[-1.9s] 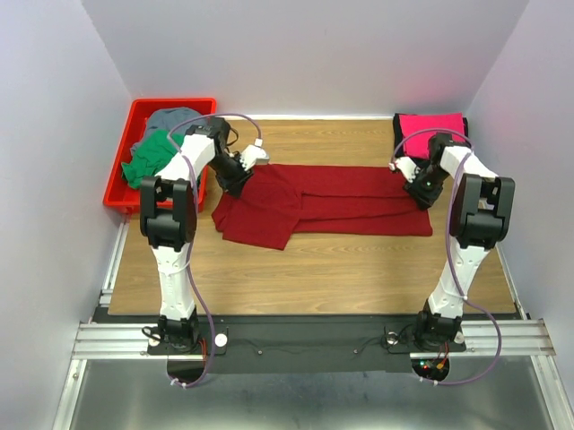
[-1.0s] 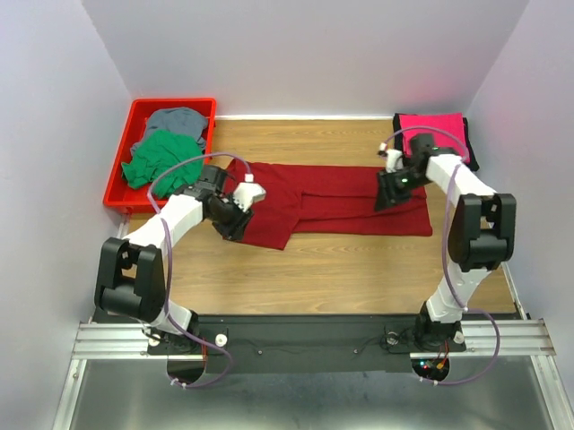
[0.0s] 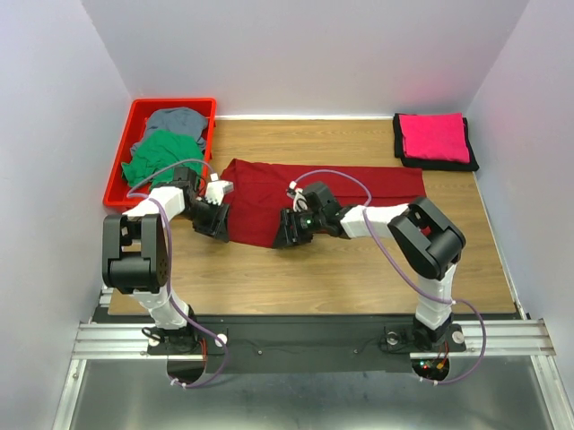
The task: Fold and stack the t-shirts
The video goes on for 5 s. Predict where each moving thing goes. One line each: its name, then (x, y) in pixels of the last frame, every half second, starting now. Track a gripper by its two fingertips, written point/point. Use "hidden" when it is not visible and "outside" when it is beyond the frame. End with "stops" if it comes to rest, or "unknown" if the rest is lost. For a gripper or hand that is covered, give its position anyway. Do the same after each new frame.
robot's left gripper: (220, 237)/(229, 240) (227, 239)/(229, 239) (228, 224)/(228, 224) (234, 184)/(234, 184) (238, 174)/(238, 174) (246, 167)/(246, 167) (237, 167)/(242, 168) (253, 178)/(258, 180) (252, 207)/(256, 208) (254, 166)/(259, 168) (258, 172)/(262, 173)
robot's right gripper: (273, 244)/(284, 243) (279, 244)/(280, 244) (279, 234)/(279, 234) (287, 189)/(287, 189) (290, 185)/(290, 185) (293, 182)/(293, 182) (305, 175)/(313, 176) (362, 178)/(368, 178) (376, 198)/(380, 198) (364, 225)/(368, 225) (373, 211)/(375, 211)

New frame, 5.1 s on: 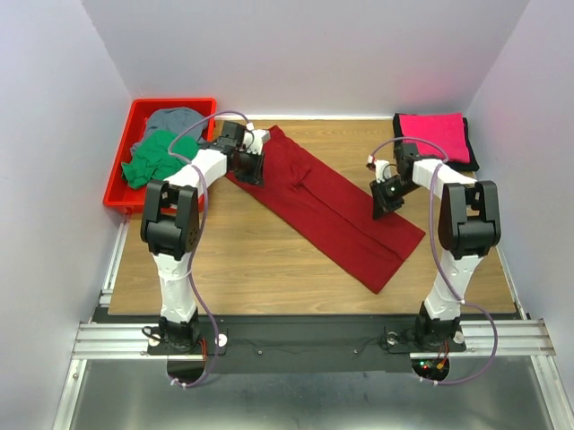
dark red t-shirt: (324, 207) (317, 230) (317, 220) (313, 216) (310, 217) (307, 215) (308, 205) (305, 200) stops
robot's left gripper: (261, 184)/(264, 185) (268, 188)/(270, 189) (279, 166)/(280, 166) (277, 154)/(280, 155) (278, 175)/(280, 177) (280, 171)/(282, 171) (281, 164)/(283, 165) (277, 157)/(281, 159) (267, 151)/(278, 159) (253, 199)/(259, 209) (257, 230)/(260, 242)
robot's right gripper: (374, 219)/(375, 219) (349, 261)/(350, 261) (350, 243)/(351, 243) (345, 256)/(345, 256) (329, 266)/(329, 266) (330, 228)/(332, 228) (325, 194)/(327, 193) (324, 190)/(326, 190) (330, 199)/(337, 197) (338, 251)/(341, 249) (330, 262)/(333, 261)

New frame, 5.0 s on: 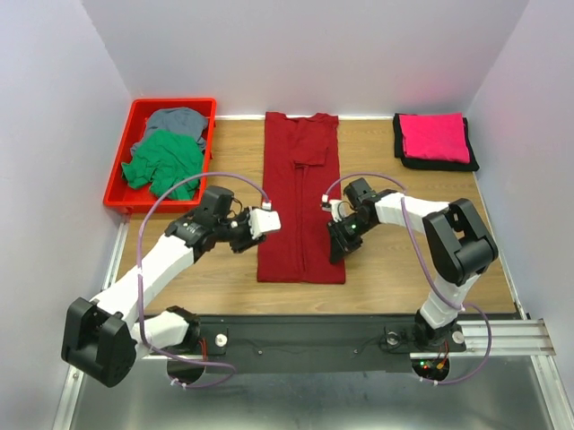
robot's left gripper: (257, 230)/(260, 242) (261, 264)/(259, 281) (267, 264)/(263, 280) (269, 269)/(266, 281) (269, 273)/(269, 273) (271, 289)/(271, 289) (269, 256)/(269, 256) (270, 227)/(270, 227) (272, 193)/(272, 193) (271, 170)/(270, 189) (256, 186)/(258, 204)
robot's right gripper: (330, 262)/(333, 261) (333, 267)/(337, 254) (338, 290)/(337, 275) (335, 278)/(335, 276) (336, 273)/(336, 273) (332, 290)/(332, 290) (335, 270)/(335, 270) (335, 234)/(335, 234) (331, 203)/(331, 203) (331, 202)/(333, 187) (337, 200)/(340, 188)

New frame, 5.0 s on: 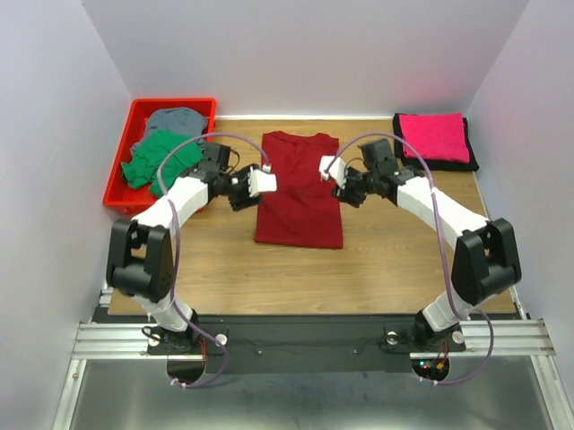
dark red t-shirt: (300, 191) (300, 191) (299, 192) (297, 195) (296, 205) (300, 235) (304, 235) (301, 226) (301, 237) (303, 270) (303, 270)
robot's left gripper: (256, 186)/(258, 204) (261, 234)/(259, 252) (263, 235)/(263, 241) (264, 229)/(264, 229) (263, 255)/(263, 255) (256, 277)/(256, 277) (263, 229)/(263, 229) (265, 196)/(265, 196) (268, 209)/(268, 209) (269, 240)/(269, 240) (271, 235)/(271, 235)
robot's right gripper: (337, 201)/(340, 188) (333, 253)/(333, 242) (332, 246)/(332, 246) (333, 235)/(333, 235) (341, 246)/(341, 246) (350, 268)/(350, 268) (347, 216)/(347, 216) (330, 194)/(330, 194) (334, 209)/(334, 209) (338, 231)/(339, 223) (326, 221)/(328, 218)

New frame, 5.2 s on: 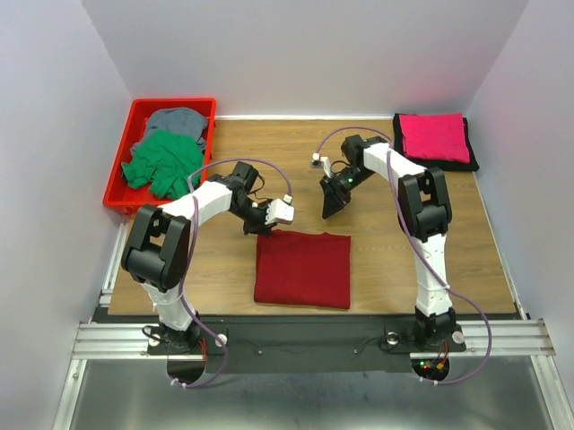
dark red t-shirt: (303, 270) (302, 268) (301, 267) (298, 266) (297, 264) (297, 263) (297, 263) (297, 263) (298, 264) (300, 256) (300, 250)
robot's left gripper: (271, 234)/(271, 234) (272, 228)/(272, 228) (272, 228)/(272, 228) (264, 224)/(264, 224) (269, 222)/(269, 222) (270, 222)/(270, 222) (271, 222)/(271, 222) (271, 224)/(271, 224) (272, 222)/(272, 222) (270, 223)/(270, 223) (267, 211)/(267, 211)
robot's right gripper: (322, 218)/(323, 216) (303, 228)/(303, 226) (308, 249)/(309, 248) (309, 249)/(310, 248) (314, 220)/(317, 216) (341, 232)/(346, 226) (341, 236)/(343, 232) (342, 237)/(342, 237) (351, 239)/(351, 239) (345, 225)/(345, 225) (342, 213)/(342, 213)

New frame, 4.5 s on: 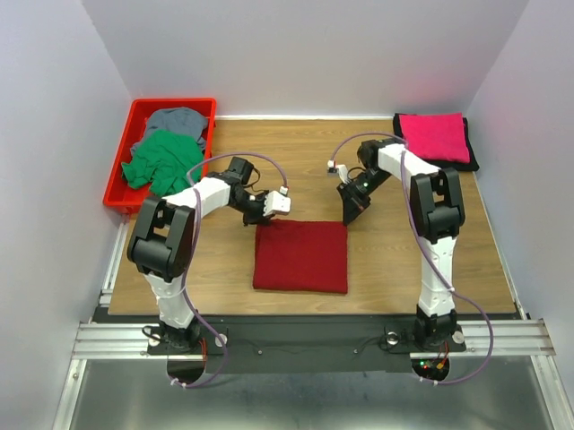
dark red t-shirt: (300, 256) (300, 250) (300, 240) (300, 226) (300, 226) (301, 226) (302, 225) (302, 225) (302, 225) (303, 222) (305, 219)
robot's left gripper: (270, 223)/(270, 223) (267, 211)/(267, 211) (264, 214)/(264, 214) (254, 179)/(262, 193) (283, 178)/(293, 185) (273, 199)/(283, 195) (282, 197)/(291, 201) (281, 224)/(290, 220) (301, 228)/(305, 240) (284, 244)/(290, 245) (262, 228)/(272, 234)
robot's right gripper: (345, 225)/(345, 225) (342, 213)/(342, 213) (338, 212)/(338, 212) (331, 190)/(343, 185) (308, 179)/(318, 183) (312, 198)/(320, 206) (316, 205)/(324, 211) (316, 229)/(325, 237) (310, 230)/(318, 234) (320, 246)/(328, 254) (329, 229)/(337, 238)

